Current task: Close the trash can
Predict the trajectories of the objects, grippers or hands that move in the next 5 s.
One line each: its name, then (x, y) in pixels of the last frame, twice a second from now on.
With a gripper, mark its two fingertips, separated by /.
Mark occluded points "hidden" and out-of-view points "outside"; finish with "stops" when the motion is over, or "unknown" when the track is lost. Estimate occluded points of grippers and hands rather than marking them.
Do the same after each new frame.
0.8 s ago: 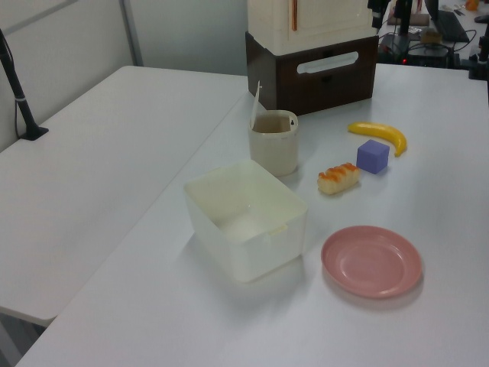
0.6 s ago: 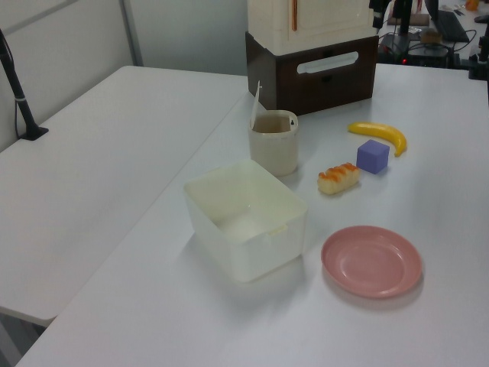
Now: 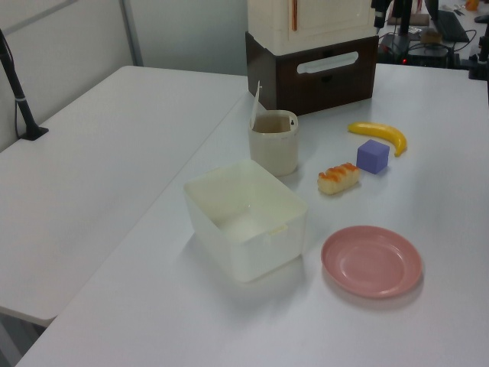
gripper: (396, 18)/(379, 28) (396, 18)/(379, 28) (396, 18)/(379, 28) (396, 18)/(379, 28) (395, 19)/(379, 29) (395, 19)/(380, 30) (388, 31)/(384, 37) (362, 62)/(362, 62) (303, 68)/(303, 68) (258, 60)/(257, 60) (240, 63)/(240, 63)

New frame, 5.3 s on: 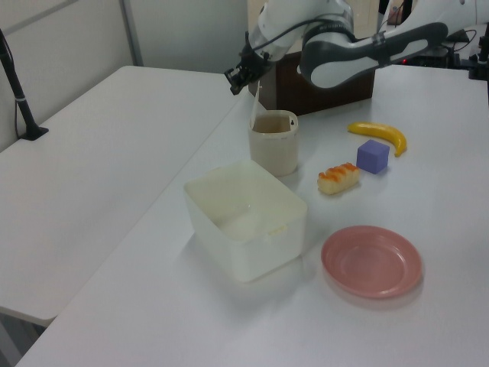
cream trash can lid: (255, 106) (257, 107) (258, 108) (268, 114) (273, 118) stops
gripper: (235, 91)/(234, 92) (240, 100)/(240, 100) (249, 96)/(249, 96) (274, 101)/(274, 102) (287, 115)/(287, 115) (289, 115)/(289, 115) (289, 115)/(289, 115) (290, 114)/(289, 115) (290, 101)/(290, 101) (323, 56)/(317, 57) (393, 24)/(370, 34)

